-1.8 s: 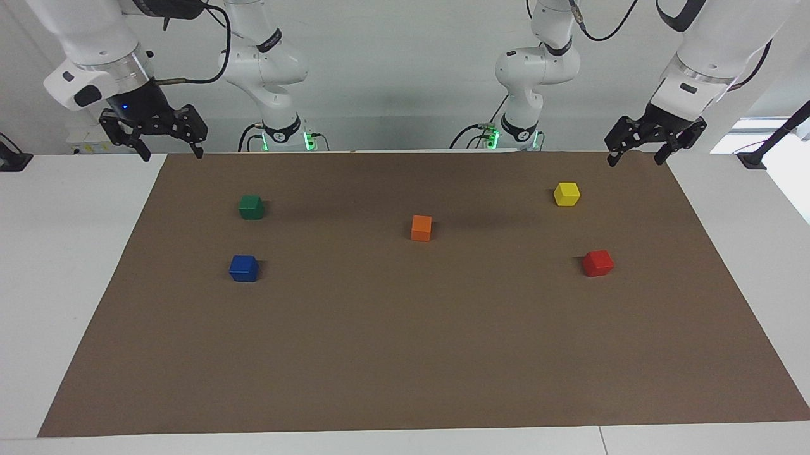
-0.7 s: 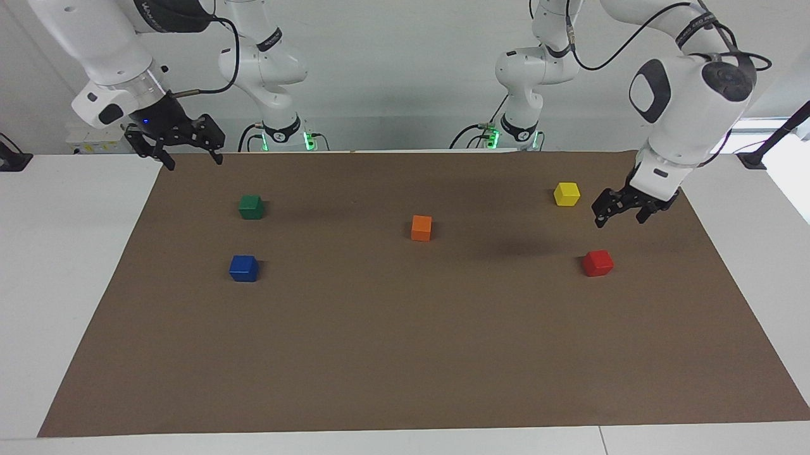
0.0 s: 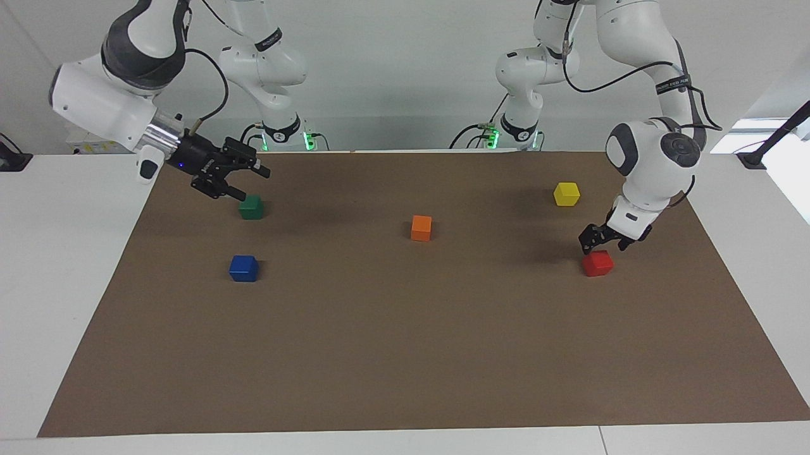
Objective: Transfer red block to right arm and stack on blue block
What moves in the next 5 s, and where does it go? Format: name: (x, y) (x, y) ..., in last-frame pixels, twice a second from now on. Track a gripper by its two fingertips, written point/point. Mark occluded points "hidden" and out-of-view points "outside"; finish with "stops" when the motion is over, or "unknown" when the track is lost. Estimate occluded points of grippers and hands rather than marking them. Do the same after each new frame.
red block: (597, 263) (597, 263) (593, 261) (558, 209) (515, 160) (443, 138) (423, 145) stops
robot's left gripper: (587, 252)/(620, 247) (581, 264)/(612, 260) (583, 266)/(601, 264) (570, 236)/(581, 225) (509, 165)/(512, 149) (440, 152)/(435, 132) (417, 163)/(411, 144) (424, 166)/(416, 147) (424, 166)/(417, 148) (424, 164)/(417, 146) (429, 168)/(422, 143)
robot's right gripper: (246, 196)/(269, 175) (302, 195)/(308, 166) (353, 169)/(340, 138) (384, 152)/(356, 129) (402, 152)/(371, 138) (424, 163)/(395, 149) (436, 162)/(409, 150) (433, 162)/(405, 152) (434, 157)/(411, 148) stops

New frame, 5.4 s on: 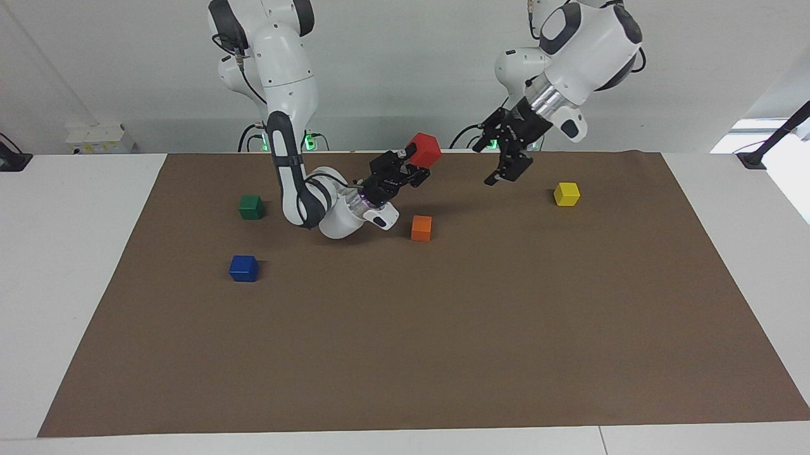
red block: (424, 150) (401, 156) (372, 166) (361, 166) (322, 180) (282, 196) (258, 219) (246, 239) (238, 251) (234, 255) (234, 257)
robot's left gripper: (487, 183)/(475, 152) (549, 200)/(543, 174) (583, 208)/(605, 188) (592, 196)/(626, 183) (592, 188)/(626, 177) (590, 193)/(625, 182) (583, 193)/(619, 182) (579, 191)/(616, 182) stops
robot's right gripper: (433, 153)/(416, 146) (408, 159)/(391, 150) (380, 171)/(370, 160) (362, 171)/(366, 156) (316, 184)/(334, 175) (267, 197)/(292, 195) (244, 218)/(269, 219) (230, 242)/(253, 243) (226, 251)/(249, 253) (223, 256)/(246, 257) (224, 257)/(247, 259)

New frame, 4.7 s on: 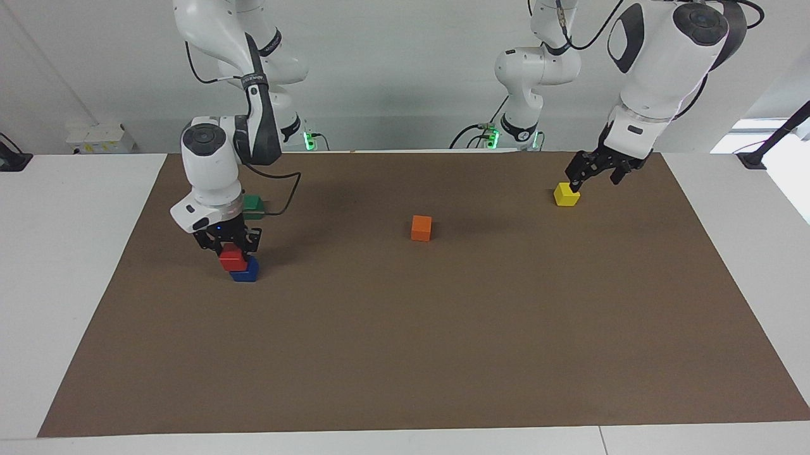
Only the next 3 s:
robot's right gripper: (222, 257)/(245, 259) (223, 257)/(248, 259) (209, 252)/(248, 255) (173, 216)/(219, 216) (160, 160)/(209, 159) (147, 152)/(196, 151) (152, 162)/(200, 160)

